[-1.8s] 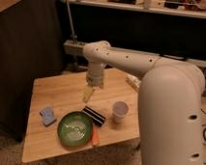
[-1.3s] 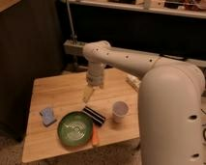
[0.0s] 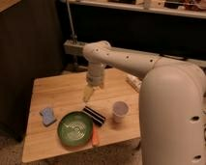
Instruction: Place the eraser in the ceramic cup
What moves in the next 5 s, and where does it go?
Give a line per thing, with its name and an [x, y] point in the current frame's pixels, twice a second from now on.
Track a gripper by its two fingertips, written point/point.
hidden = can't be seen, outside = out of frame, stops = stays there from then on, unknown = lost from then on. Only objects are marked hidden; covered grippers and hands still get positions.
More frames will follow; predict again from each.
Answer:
green bowl: [75, 129] [75, 129] [75, 129] [75, 129] [75, 129] [75, 129] [75, 129] [75, 129] [75, 129] [73, 132] [70, 135]
robot's right gripper: [86, 100]/[99, 88] [85, 99]/[99, 86] [84, 101]/[99, 87] [83, 108]/[97, 92] [84, 109]/[98, 94] [89, 106]/[99, 96] [89, 106]/[100, 96] [87, 108]/[97, 98] [84, 111]/[94, 101] [83, 114]/[93, 103] [80, 118]/[90, 106]

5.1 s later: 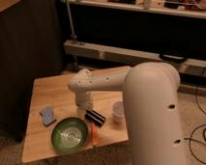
black and white striped eraser: [94, 116] [94, 116] [94, 116] [94, 116] [93, 115] [96, 106] [102, 92] [110, 84] [113, 88] [116, 92] [115, 98]
robot's right gripper: [80, 118]/[89, 107] [80, 117]/[90, 106] [82, 114]/[91, 103] [81, 115]/[91, 104] [82, 114]/[88, 107] [87, 102]/[87, 101] [95, 84]/[96, 83] [110, 71]/[111, 70] [114, 75]/[115, 74] [113, 84]/[114, 83] [113, 93]/[113, 92]

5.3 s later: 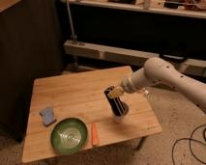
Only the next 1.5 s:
robot's right gripper: [113, 90]/[113, 89] [114, 88]/[116, 87] [111, 94]/[117, 85] [108, 98]/[115, 83]

